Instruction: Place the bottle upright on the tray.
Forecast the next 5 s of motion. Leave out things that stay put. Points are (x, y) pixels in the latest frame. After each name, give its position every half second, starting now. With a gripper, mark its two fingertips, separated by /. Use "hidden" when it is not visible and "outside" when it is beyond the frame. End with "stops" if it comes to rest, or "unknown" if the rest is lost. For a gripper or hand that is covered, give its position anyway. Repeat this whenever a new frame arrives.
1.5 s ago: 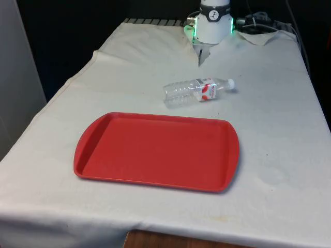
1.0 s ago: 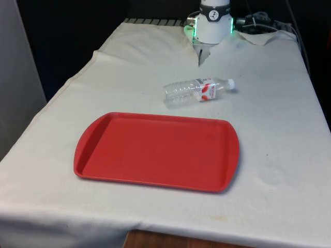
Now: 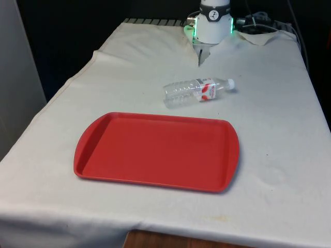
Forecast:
black two-finger gripper: outside outside outside outside outside outside outside outside (194, 11)/(230, 12) (194, 16)/(229, 16) (193, 21)/(229, 21)

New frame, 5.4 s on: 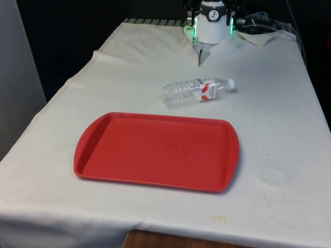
black two-finger gripper: (193, 24)/(228, 25) (193, 32)/(227, 33) (192, 41)/(226, 42) (192, 50)/(225, 51) (192, 57)/(225, 58) (192, 59)/(224, 60) (192, 60)/(224, 61) stops

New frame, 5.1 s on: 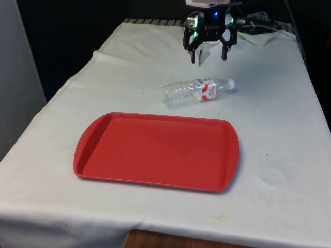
black two-finger gripper: (193, 62)/(224, 59) (194, 63)/(223, 59) (194, 64)/(223, 59) (195, 64)/(222, 58) (196, 65)/(221, 58) (197, 66)/(220, 57) (197, 66)/(219, 57) (199, 67)/(218, 57) (200, 67)/(217, 56) stops

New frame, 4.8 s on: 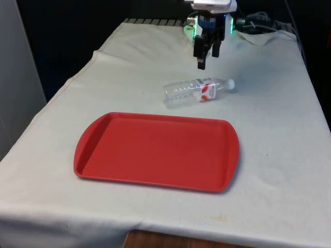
black two-finger gripper: (201, 68)/(216, 56) (202, 69)/(214, 56) (203, 69)/(213, 57) (205, 71)/(212, 57) (205, 73)/(211, 59) (205, 76)/(208, 63) (205, 80)/(206, 66) (206, 81)/(205, 68) (208, 82)/(204, 68) (209, 82)/(204, 68) (211, 82)/(204, 69)

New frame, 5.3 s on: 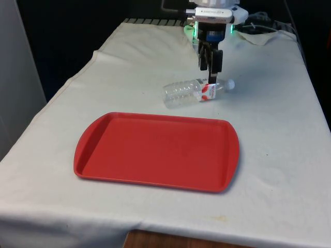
black two-finger gripper: (212, 83)/(204, 69) (215, 84)/(205, 72) (216, 86)/(205, 74) (216, 88)/(205, 75) (216, 89)/(205, 75) (215, 89)/(203, 75) (214, 89)/(202, 75) (213, 89)/(201, 75) (211, 89)/(199, 74) (210, 89)/(198, 74) (207, 88)/(196, 74)

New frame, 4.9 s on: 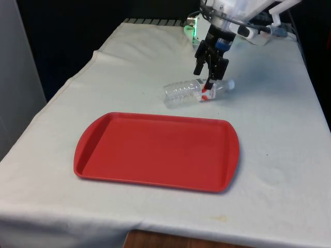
black two-finger gripper: (208, 88)/(197, 74) (204, 87)/(193, 73) (204, 86)/(192, 73) (206, 87)/(194, 74) (208, 88)/(195, 75) (208, 91)/(196, 77) (207, 92)/(195, 78) (207, 93)/(195, 79) (207, 96)/(195, 81) stops

